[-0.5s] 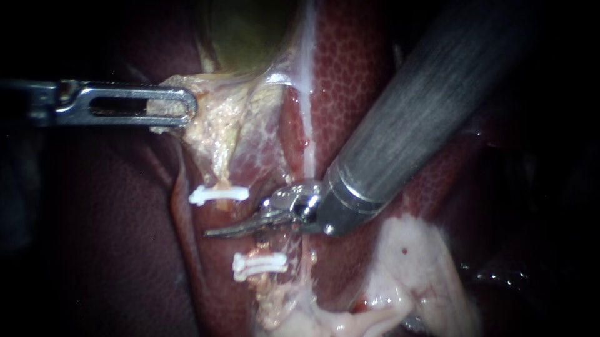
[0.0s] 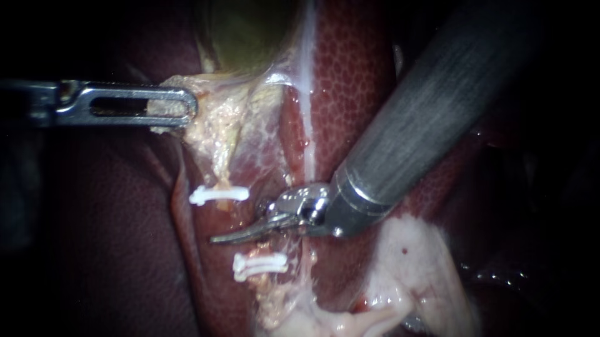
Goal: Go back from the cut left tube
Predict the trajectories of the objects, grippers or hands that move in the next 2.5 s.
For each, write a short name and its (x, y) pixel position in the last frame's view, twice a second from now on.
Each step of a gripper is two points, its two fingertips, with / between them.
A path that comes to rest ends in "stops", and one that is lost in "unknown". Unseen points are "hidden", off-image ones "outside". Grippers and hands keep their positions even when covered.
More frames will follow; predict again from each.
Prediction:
right gripper: (210, 239)/(211, 242) (223, 238)/(229, 258) (236, 237)/(247, 274) (302, 209)/(311, 252) (352, 172)/(364, 221) (357, 167)/(369, 217)

